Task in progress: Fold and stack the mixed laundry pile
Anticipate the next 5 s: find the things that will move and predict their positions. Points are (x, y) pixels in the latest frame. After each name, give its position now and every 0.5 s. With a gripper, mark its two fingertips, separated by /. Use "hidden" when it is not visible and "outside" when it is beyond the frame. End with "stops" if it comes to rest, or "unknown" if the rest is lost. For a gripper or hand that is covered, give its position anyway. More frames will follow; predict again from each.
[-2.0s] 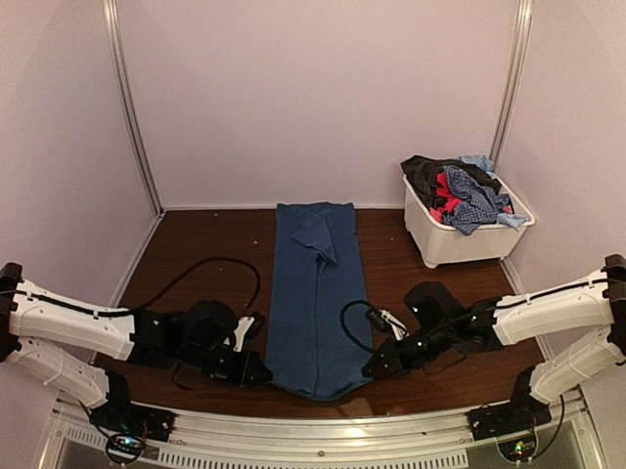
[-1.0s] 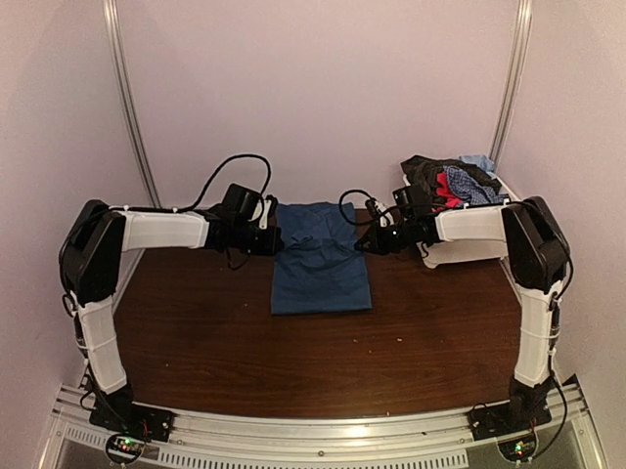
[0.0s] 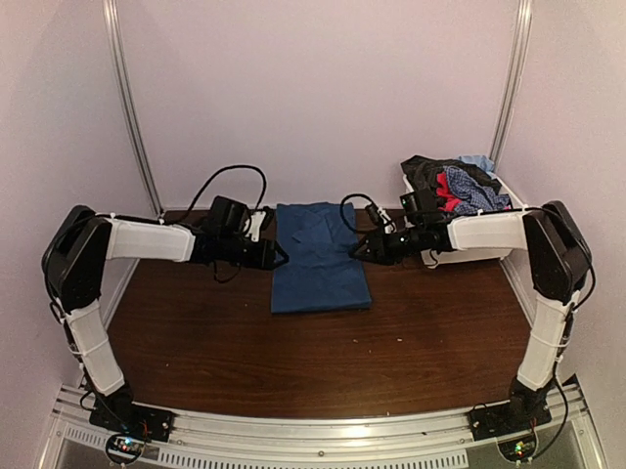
blue t-shirt: (319, 260) (324, 268) (326, 271) (327, 269) (330, 267) (331, 267) (331, 267) (331, 269) (331, 279) (331, 289) (332, 289)
robot's left gripper: (275, 259)/(288, 260) (287, 310)/(297, 311) (268, 310)/(278, 312) (300, 254)/(309, 254) (280, 264)/(291, 262) (268, 324)/(281, 327) (287, 321)/(297, 322) (286, 325)/(287, 325) (278, 322)/(286, 322) (281, 333)/(282, 333) (280, 332)/(280, 332)
robot's right gripper: (349, 255)/(358, 258) (351, 309)/(356, 311) (366, 307)/(374, 310) (343, 266)/(349, 269) (358, 260)/(367, 265) (381, 310)/(391, 312) (374, 312)/(382, 314) (376, 317)/(377, 317) (373, 322)/(374, 322) (374, 335)/(375, 335) (381, 326)/(382, 326)

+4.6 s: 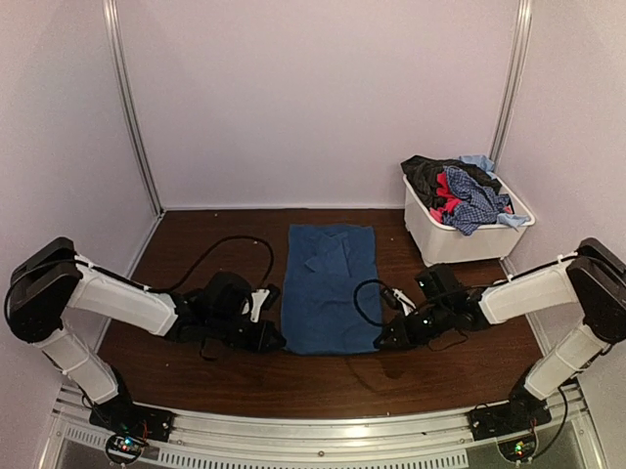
blue t-shirt: (332, 291) (332, 288) (332, 285) (329, 299) (325, 317) (325, 305) (323, 306) (322, 307) (322, 304) stops
robot's left gripper: (284, 343)/(285, 344) (283, 309)/(283, 309) (290, 291)/(291, 291) (276, 327)/(276, 327) (265, 295)/(265, 295) (277, 290)/(278, 290) (270, 288)/(270, 288) (276, 270)/(276, 270) (257, 265)/(269, 265) (288, 267)/(297, 269) (297, 267)/(305, 266)
robot's right gripper: (374, 346)/(375, 346) (380, 305)/(381, 305) (365, 287)/(366, 287) (370, 325)/(371, 325) (367, 288)/(368, 288) (358, 292)/(359, 292) (363, 298)/(364, 298) (365, 275)/(365, 276) (360, 259)/(374, 263) (347, 278)/(354, 280) (336, 267)/(342, 269)

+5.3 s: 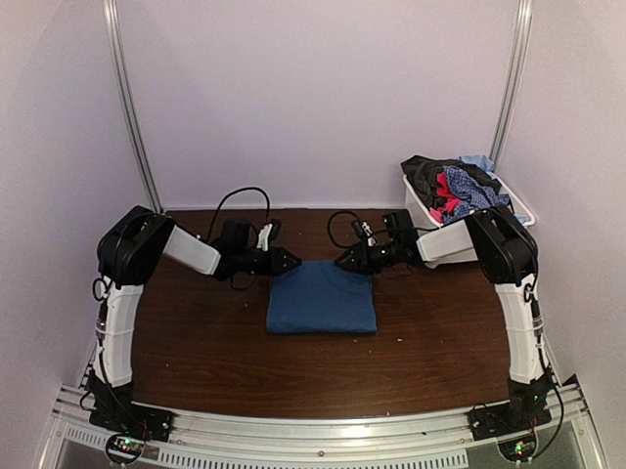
blue t-shirt: (322, 297) (322, 297) (321, 297) (321, 297) (321, 297) (321, 297) (320, 297) (320, 297) (324, 293) (338, 280) (352, 267)
robot's left gripper: (292, 264)/(300, 263) (284, 253)/(293, 253) (295, 319)/(302, 320) (309, 273)/(321, 286) (356, 322)/(359, 337) (367, 331)/(367, 333) (366, 316)/(366, 317) (363, 318)/(363, 318) (361, 319)/(361, 320) (357, 323)/(358, 323) (319, 292)/(329, 313)
robot's right gripper: (337, 263)/(344, 266) (339, 258)/(346, 263) (342, 320)/(348, 326) (376, 276)/(383, 283) (389, 291)/(398, 299) (387, 295)/(399, 307) (375, 299)/(389, 316) (359, 292)/(368, 308) (353, 285)/(358, 296) (351, 279)/(353, 284) (356, 264)/(357, 265)

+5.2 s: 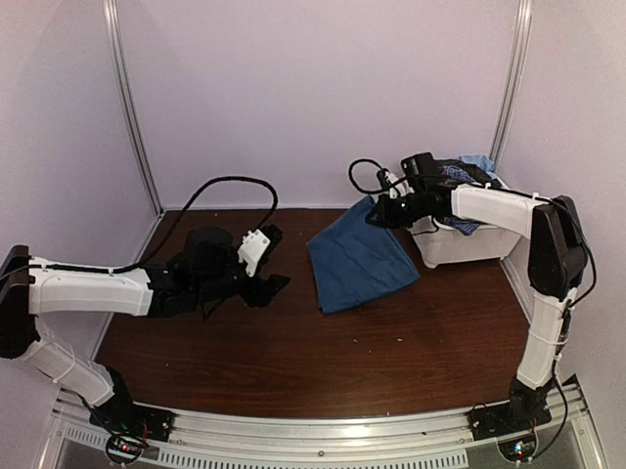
blue t-shirt: (358, 261) (367, 212) (296, 307) (282, 316) (286, 323) (291, 342) (290, 340) (279, 320) (279, 321) (287, 323) (320, 330)
robot's left gripper: (269, 261)/(289, 281) (197, 242)/(225, 248) (159, 258)/(185, 252) (197, 272)/(216, 271) (241, 332)/(255, 334) (245, 283)/(260, 283) (247, 326)/(260, 327) (236, 297)/(252, 296) (249, 275)/(275, 287) (195, 279)/(225, 276) (202, 279)/(231, 277)
robot's right gripper: (368, 219)/(369, 219) (328, 200)/(330, 199) (255, 313)/(260, 309) (275, 250)/(284, 249) (306, 302)/(313, 301) (315, 358)/(323, 355) (326, 316)/(333, 316) (325, 290)/(333, 292) (346, 240)/(358, 240) (264, 318)/(284, 308) (321, 352)/(340, 335)

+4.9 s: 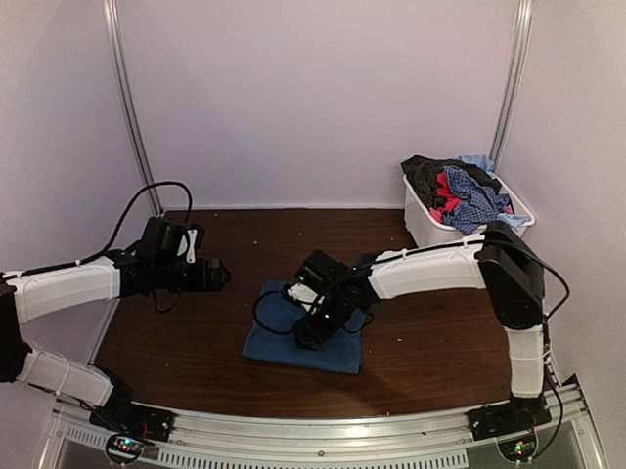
blue t-shirt: (308, 328) (352, 335) (381, 339) (429, 339) (442, 336) (448, 334) (448, 334) (450, 334) (460, 330) stops
robot's left gripper: (201, 279)/(230, 276) (212, 283)/(240, 281) (222, 280)/(249, 278) (228, 278)/(253, 276) (232, 275)/(256, 272) (235, 275)/(256, 271) (236, 274)/(257, 269) (235, 272)/(255, 267) (234, 268)/(253, 262) (234, 266)/(253, 261) (232, 264)/(251, 258)
robot's right gripper: (301, 346)/(321, 329) (370, 320)/(399, 301) (350, 352)/(384, 344) (415, 350)/(449, 334) (404, 333)/(438, 340) (413, 332)/(446, 341) (422, 317)/(455, 313) (429, 336)/(459, 327) (442, 328)/(471, 320) (375, 311)/(401, 299) (379, 350)/(394, 347)

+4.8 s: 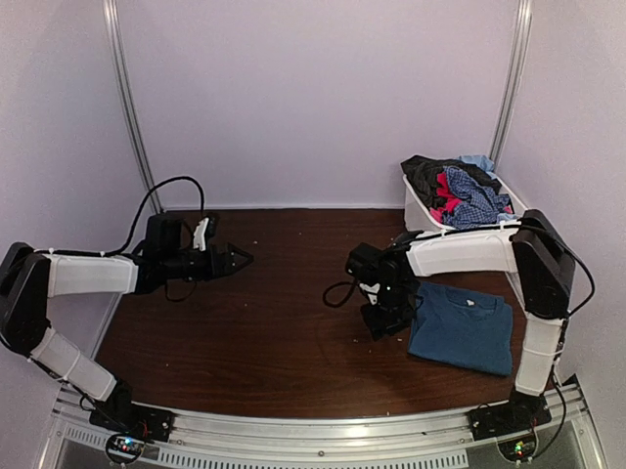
blue t-shirt: (462, 328) (463, 330) (465, 330) (467, 330) (478, 325) (486, 316) (489, 310) stops
robot's left gripper: (233, 265)/(252, 259) (231, 265)/(249, 259) (232, 264)/(250, 257) (232, 265)/(250, 258) (232, 265)/(250, 257) (232, 266)/(250, 259) (230, 266)/(248, 258) (217, 228)/(246, 228) (184, 205)/(219, 203) (184, 214)/(218, 210) (187, 216)/(221, 212)
robot's right gripper: (374, 339)/(389, 334) (390, 363)/(407, 361) (371, 353)/(390, 351) (396, 363)/(417, 362) (447, 360)/(471, 363) (428, 336)/(451, 337) (447, 335)/(470, 338) (409, 230)/(450, 230) (477, 164)/(510, 175) (479, 198)/(494, 204) (488, 160)/(489, 160)

